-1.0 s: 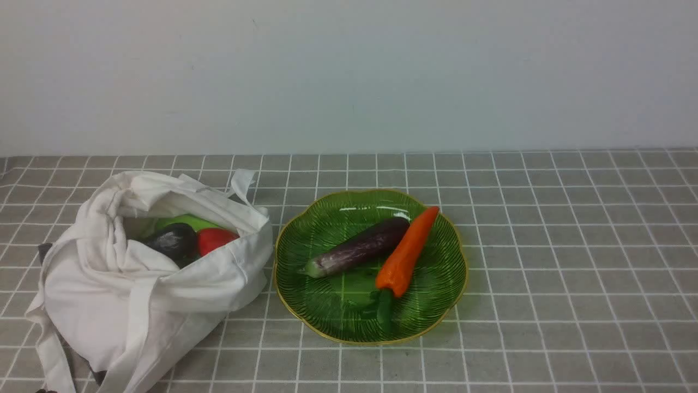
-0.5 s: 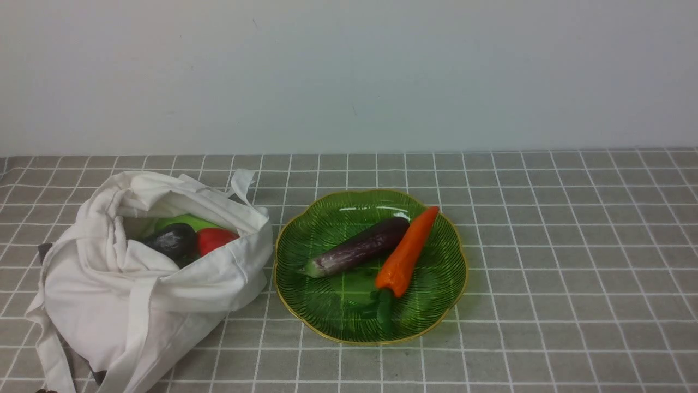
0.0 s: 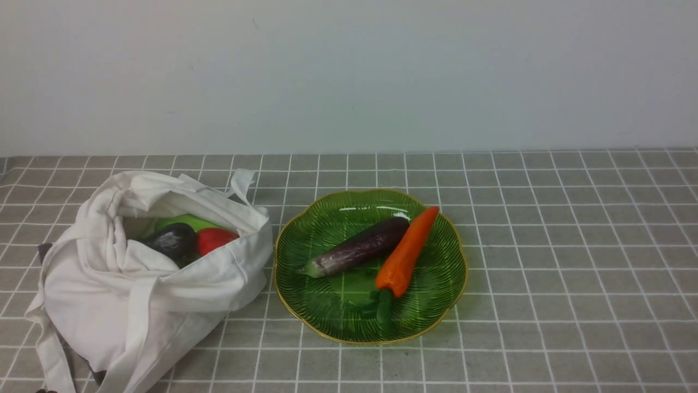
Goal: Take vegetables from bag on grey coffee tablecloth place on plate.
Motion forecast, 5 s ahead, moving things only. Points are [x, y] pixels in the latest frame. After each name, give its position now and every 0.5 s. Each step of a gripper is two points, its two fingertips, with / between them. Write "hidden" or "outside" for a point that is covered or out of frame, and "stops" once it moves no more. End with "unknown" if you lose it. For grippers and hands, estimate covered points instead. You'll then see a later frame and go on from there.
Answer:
dark purple eggplant: [164, 247] [164, 247] [164, 247] [164, 247] [164, 247] [157, 240] [123, 206] [129, 182] [294, 199] [365, 229] [387, 240]
white cloth bag: [150, 277] [150, 277] [150, 277] [150, 277] [150, 277] [146, 277] [124, 275] [108, 274] [113, 278] stops
robot's left gripper: outside [63, 374]/[63, 374] outside [115, 216]/[115, 216] [152, 216]/[154, 217] [163, 218]/[196, 242] [153, 235]/[180, 253] [97, 111]/[135, 132] [280, 88]/[315, 97] [377, 202]/[402, 217] [366, 183]/[411, 206]

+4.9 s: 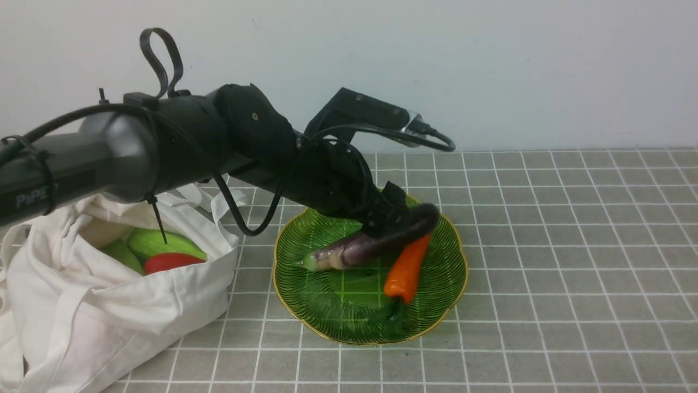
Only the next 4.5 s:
dark purple eggplant: [388, 236] [381, 255] stops
orange pepper: [408, 269] [397, 278] stops
robot's left gripper: [366, 198]/[410, 221] [277, 84]/[279, 85] [115, 236]/[115, 236] [95, 274]/[95, 274] [86, 343]/[86, 343] outside outside stops

